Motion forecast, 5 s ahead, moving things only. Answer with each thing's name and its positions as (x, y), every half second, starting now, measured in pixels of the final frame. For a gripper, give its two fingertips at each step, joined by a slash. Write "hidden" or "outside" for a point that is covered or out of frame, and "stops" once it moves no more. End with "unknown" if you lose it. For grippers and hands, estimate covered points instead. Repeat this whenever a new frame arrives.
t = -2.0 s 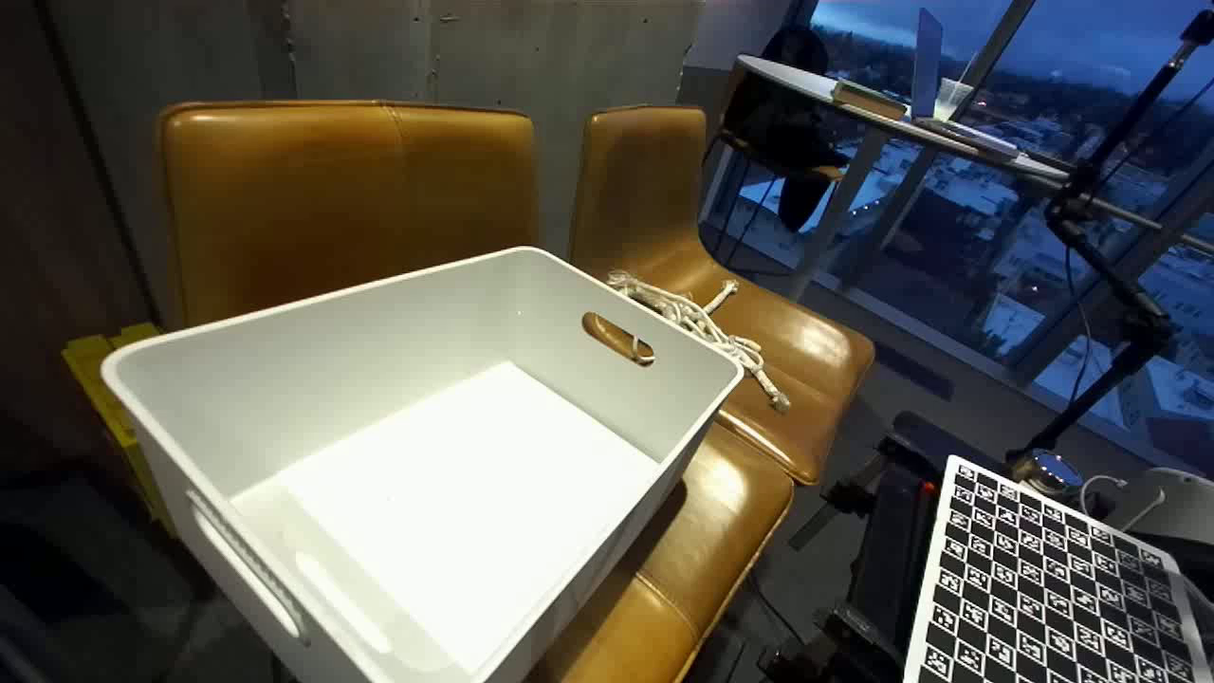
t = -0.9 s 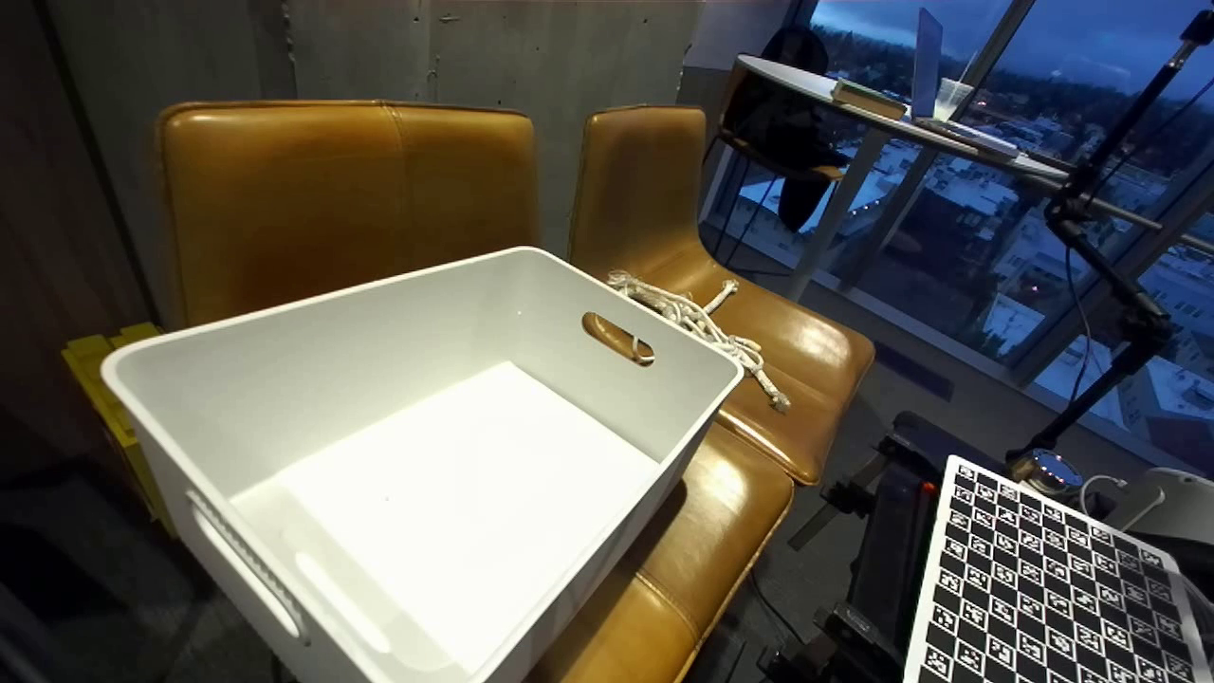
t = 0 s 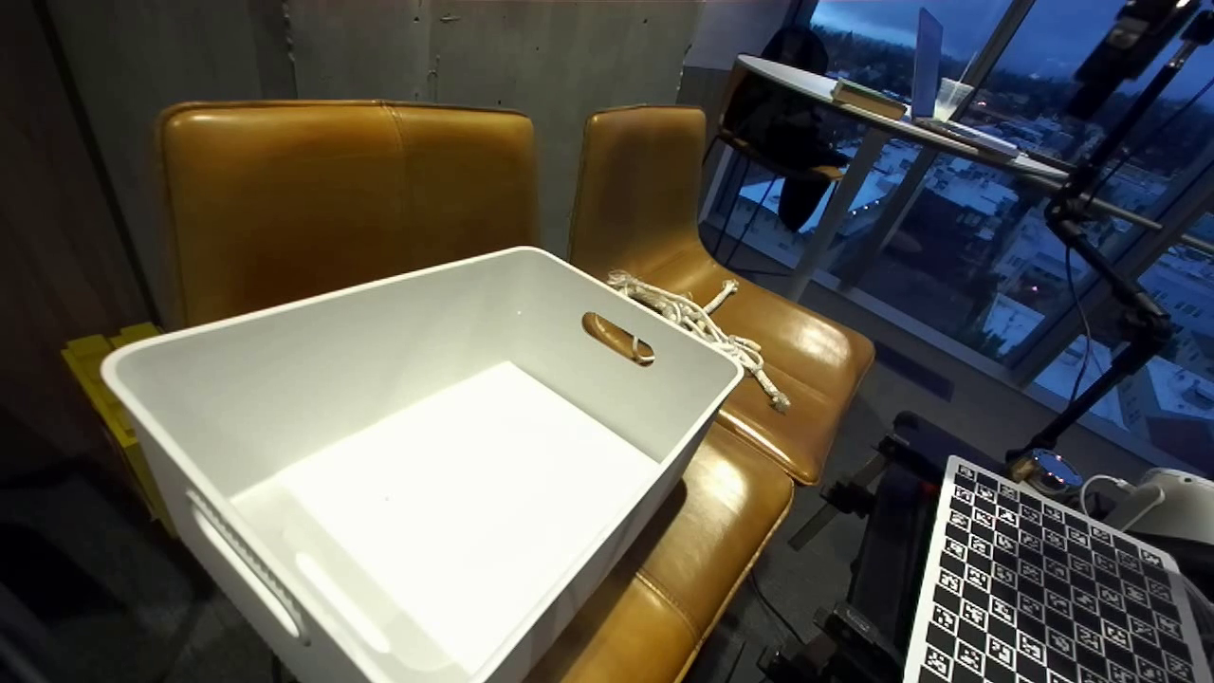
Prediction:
gripper: (1080, 115)/(1091, 87) (949, 154)/(964, 149) (891, 185)/(920, 202) (829, 199)/(864, 233) (747, 237)/(771, 279) (705, 262)/(726, 308) (666, 282)/(684, 326) (645, 305)/(664, 349) (641, 336)/(655, 364) (635, 345)/(636, 348) (660, 267)/(660, 269)

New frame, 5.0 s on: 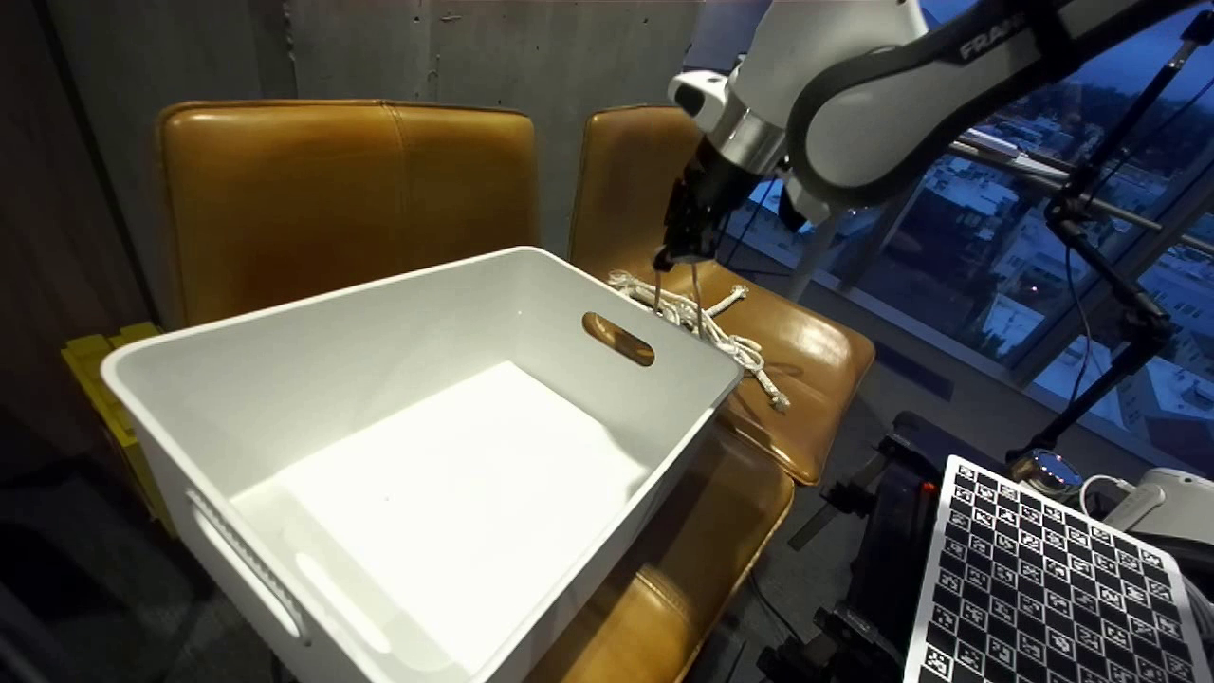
thin white knotted cable: (681, 305) (695, 247) (709, 175) (710, 157) (767, 319) (636, 243) (560, 272) (546, 309) (542, 393) (548, 442) (548, 442)
gripper: (660, 267)/(660, 269) (708, 131)/(708, 133) outside outside outside outside outside outside (598, 58)/(577, 75) (737, 108)/(736, 142) (808, 139)/(839, 177)

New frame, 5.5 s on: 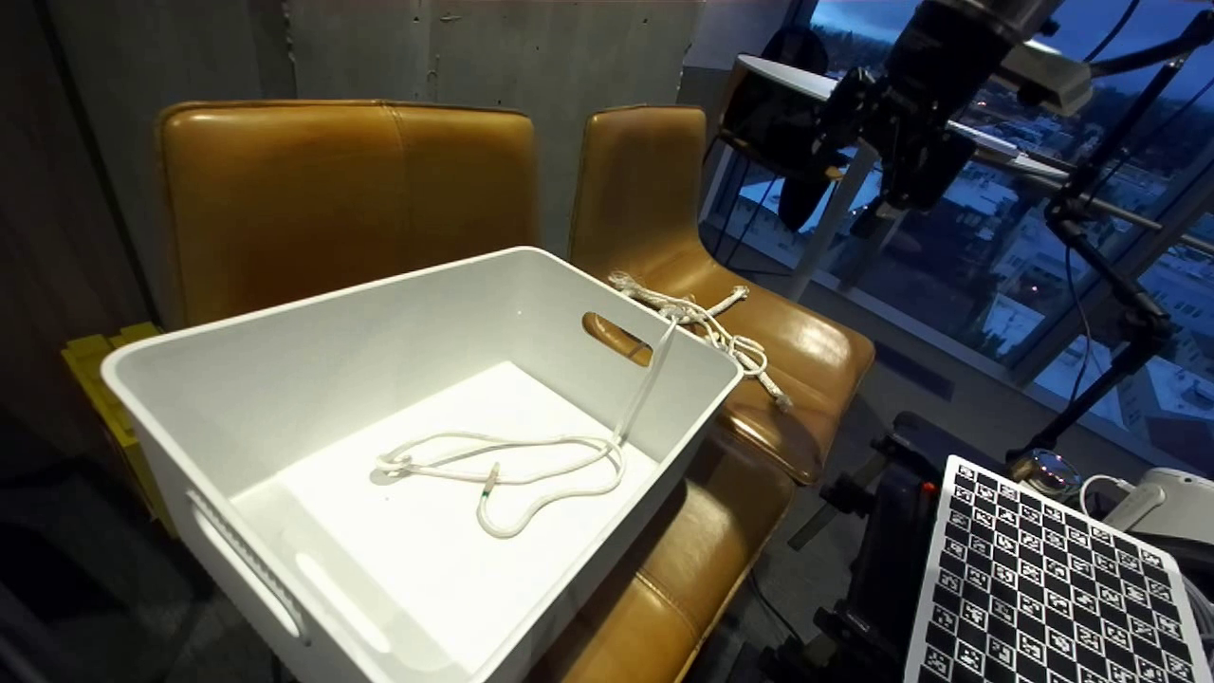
thin white knotted cable: (548, 442) (548, 442) (548, 442) (548, 442) (548, 442) (548, 442) (548, 442) (556, 428) (570, 387) (576, 351) (614, 366)
thick white braided rope: (660, 311) (660, 311) (660, 311) (660, 311) (660, 311) (660, 311) (660, 311) (658, 309) (641, 286) (654, 255) (650, 324)
gripper: (808, 185)/(855, 234) (743, 245)/(789, 298) (676, 280)/(716, 328) (652, 312)/(683, 357) (648, 332)/(677, 377) (655, 355)/(672, 387) (672, 354)/(674, 358) (675, 286)/(675, 289) (671, 146)/(671, 149) outside outside

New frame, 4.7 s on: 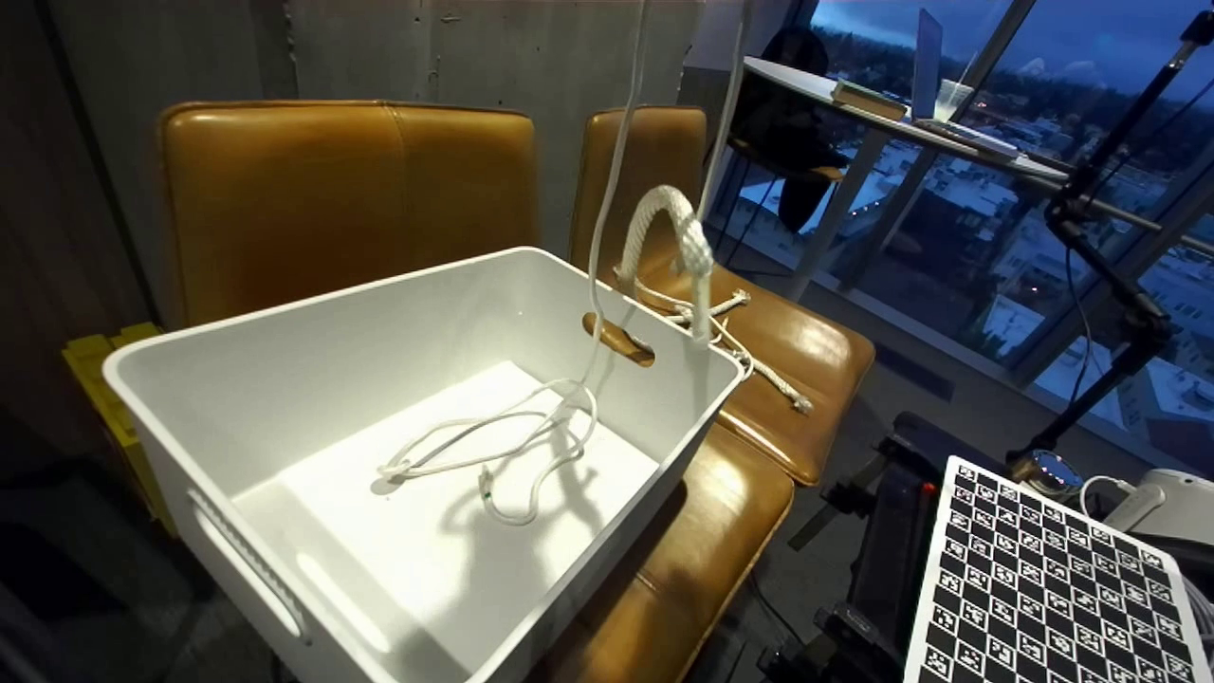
thin white knotted cable: (575, 343) (629, 376) (616, 374) (565, 333) (597, 325) (635, 336) (622, 349) (584, 375) (530, 414) (501, 434) (501, 434)
thick white braided rope: (673, 247) (641, 356) (637, 372) (690, 252) (677, 267) (653, 311) stops
gripper: outside (802, 28)/(803, 34) (776, 38)/(774, 41) outside outside outside outside outside (672, 26)/(667, 30) (738, 44)/(722, 65) (781, 101)/(763, 121)

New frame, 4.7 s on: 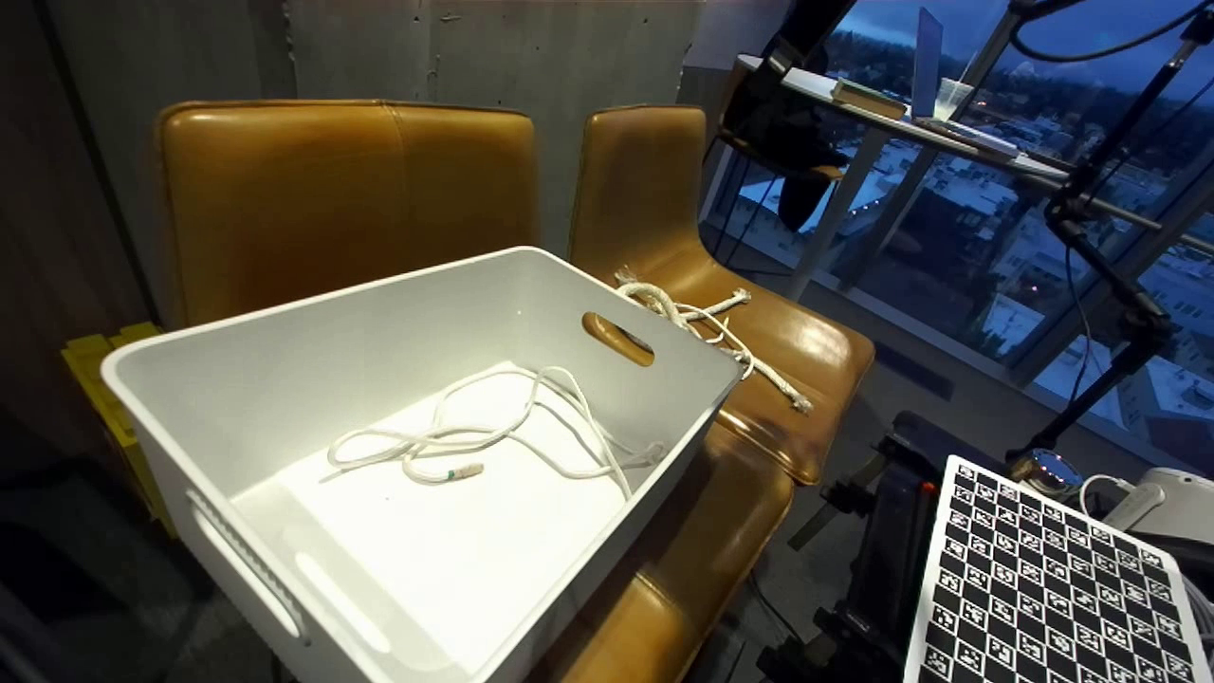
thick white braided rope: (653, 311) (653, 311) (653, 311) (653, 311) (653, 311) (653, 311) (653, 311) (653, 311) (653, 311) (660, 316) (677, 309)
gripper: (774, 67)/(757, 92) (774, 122)/(754, 134) (741, 166)/(715, 175) (713, 218)/(684, 230) (705, 240)/(675, 255) (707, 264)/(677, 283) (704, 280)/(674, 301) (699, 284)/(668, 305) (685, 293)/(660, 310) (683, 309)/(676, 314) (700, 298)/(696, 300)

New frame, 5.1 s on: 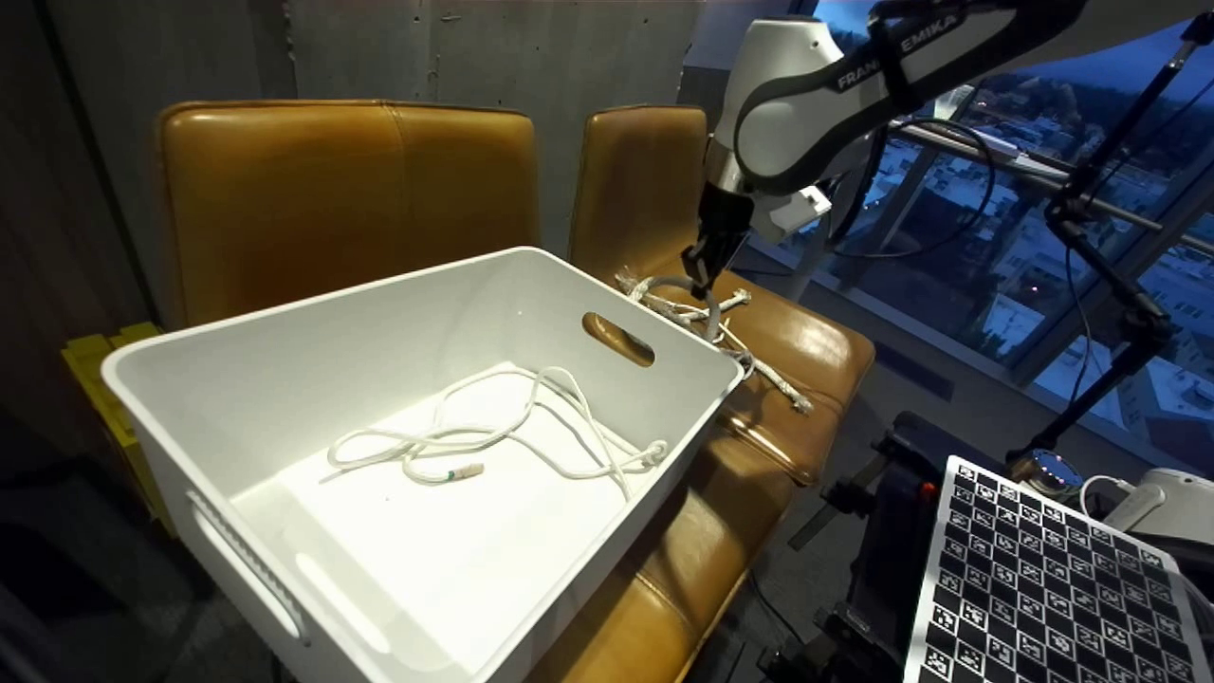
thick white braided rope: (679, 307) (690, 282) (682, 254) (645, 263) (604, 233) (652, 178) (655, 239) (595, 446) stops
gripper: (703, 293)/(699, 296) (716, 254)/(712, 257) (710, 200)/(705, 203) (724, 11)/(717, 10) outside outside (731, 46)/(725, 47) (752, 73)/(726, 80) (815, 85)/(778, 99) (829, 150)/(799, 159) (785, 203)/(753, 209)

